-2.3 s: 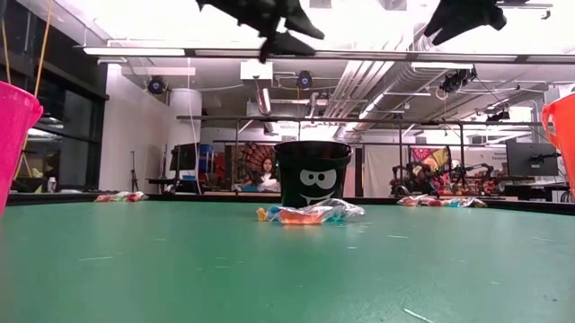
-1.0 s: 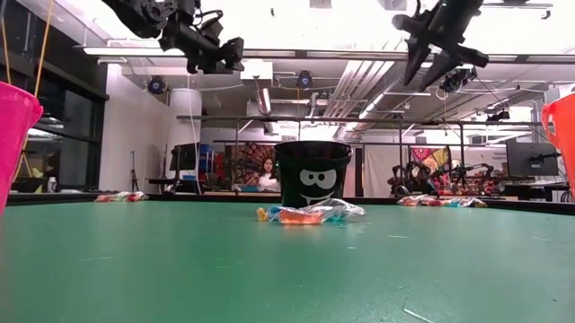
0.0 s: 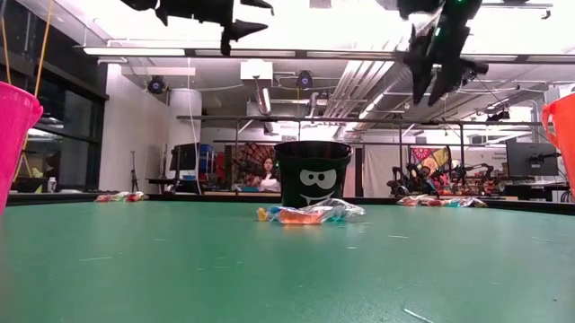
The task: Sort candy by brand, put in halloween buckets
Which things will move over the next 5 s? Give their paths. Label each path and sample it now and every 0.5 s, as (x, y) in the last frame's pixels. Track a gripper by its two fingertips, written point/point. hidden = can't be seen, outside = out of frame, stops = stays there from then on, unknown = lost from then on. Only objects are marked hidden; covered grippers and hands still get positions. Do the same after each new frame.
red wrapped candy: (432, 202) (432, 202) (432, 202) (432, 202) (430, 202) (424, 175) (360, 122) hidden hidden hidden hidden
robot's left gripper: (267, 25)/(270, 7) (245, 40)/(249, 26) (241, 43)/(245, 29) (241, 43)/(245, 30) (241, 46)/(246, 33) (241, 46)/(246, 33) (244, 43)/(247, 29) (244, 42)/(247, 27) (244, 48)/(248, 33) (168, 130)/(181, 131) (149, 171)/(164, 176)
robot's right gripper: (417, 108)/(429, 110) (423, 186)/(436, 187) (423, 196)/(436, 197) (425, 205)/(437, 206) (426, 209)/(438, 209) (429, 191)/(429, 191) (358, 112)/(358, 112) (300, 119)/(301, 119) (298, 95)/(309, 111) (317, 71)/(327, 85) (322, 86)/(333, 98)

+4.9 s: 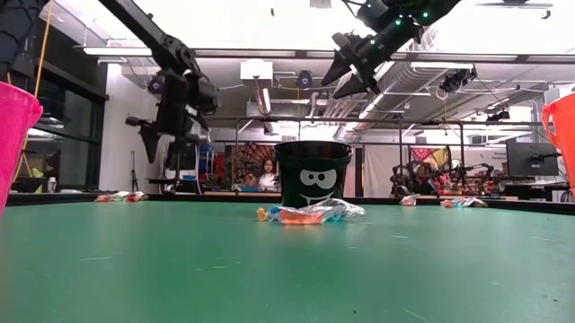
small wrapped candy: (139, 196) (139, 196) (144, 187) (157, 164) hidden hidden hidden hidden hidden hidden hidden
pink halloween bucket: (13, 139) (13, 139) (12, 139) (11, 138) (11, 137) (11, 137) (11, 137) (11, 137) (11, 137) (10, 133) (3, 110)
robot's left gripper: (153, 165)/(167, 169) (137, 182)/(153, 187) (136, 199)/(151, 204) (157, 173)/(157, 173) (240, 99)/(240, 99) (311, 117)/(313, 115) (293, 103)/(307, 91) (153, 50)/(148, 17) outside outside outside
robot's right gripper: (322, 86)/(333, 98) (322, 86)/(333, 98) (323, 86)/(334, 98) (323, 87)/(334, 99) (334, 73)/(345, 84) (340, 70)/(351, 81) (337, 66)/(348, 79) (320, 39)/(329, 60) (312, 31)/(320, 54) (317, 39)/(325, 60) (318, 40)/(326, 61)

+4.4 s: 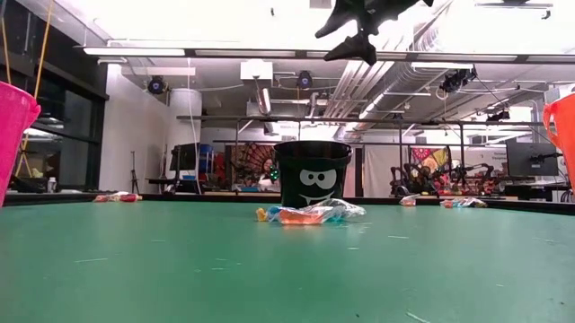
pink halloween bucket: (11, 137) (5, 114) (3, 110) (8, 135) (10, 145) stops
teal wrapped candy: hidden hidden hidden hidden hidden hidden hidden (206, 8) (294, 8) (360, 3) hidden
robot's left gripper: outside outside outside outside outside outside outside outside (293, 2)/(293, 2) (409, 11)/(409, 11) outside
robot's right gripper: (317, 39)/(325, 60) (318, 40)/(325, 61) (318, 40)/(326, 61) (318, 40)/(326, 61) (318, 41)/(326, 61) (318, 42)/(326, 62) (319, 39)/(326, 59) outside/(368, 13) outside/(404, 9) outside outside

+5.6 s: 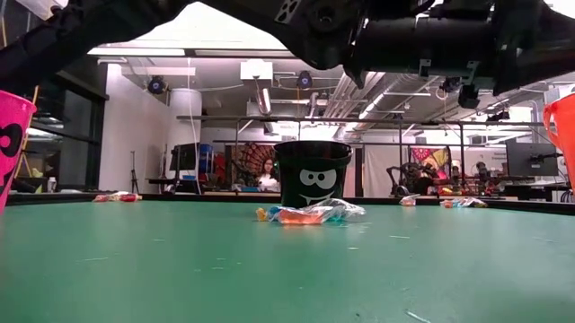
teal wrapped candy: (337, 212) (337, 212) (337, 212) (337, 212) (337, 212) (338, 188) (339, 150) hidden hidden hidden hidden
robot's left gripper: outside (428, 45)/(433, 22) (251, 95)/(229, 71) (234, 22)/(227, 1) (243, 6)/outside (243, 7)/outside (243, 11)/outside (244, 18)/(250, 5) stops
robot's right gripper: outside outside outside/(372, 9) (345, 96)/(359, 117) (327, 191)/(341, 200) (331, 210)/(338, 212) (397, 92)/(397, 93) outside outside outside outside

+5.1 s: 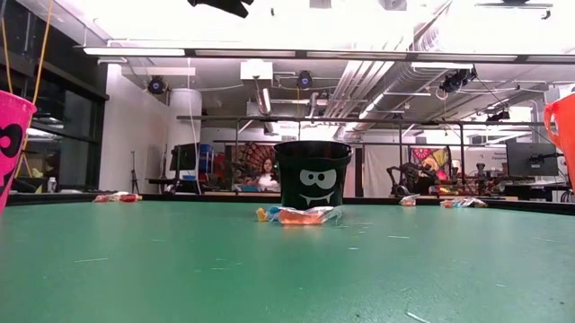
green wrapped candy: hidden hidden hidden hidden hidden hidden (175, 92) (110, 84) (2, 72) (17, 80) (11, 72)
robot's left gripper: (247, 14)/(252, 2) (247, 14)/(250, 4) (248, 13)/(251, 3) (248, 13)/(251, 3) outside outside outside outside outside stops
robot's right gripper: outside outside outside outside outside (395, 60)/(395, 61) (246, 85)/(246, 85) (79, 33)/(79, 33) (11, 48)/(14, 52) outside/(26, 74) outside/(23, 69)

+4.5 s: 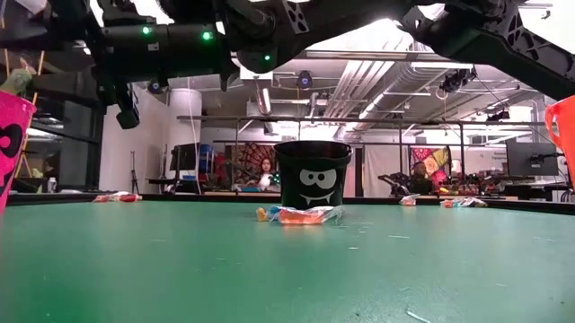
robot's right gripper: outside/(26, 74) outside/(23, 69) (4, 53)/(48, 86) (187, 79)/(195, 93) (354, 160)/(336, 181) (339, 183)/(331, 195) (330, 219)/(323, 219) (338, 151)/(338, 152) (515, 40)/(515, 40) outside outside

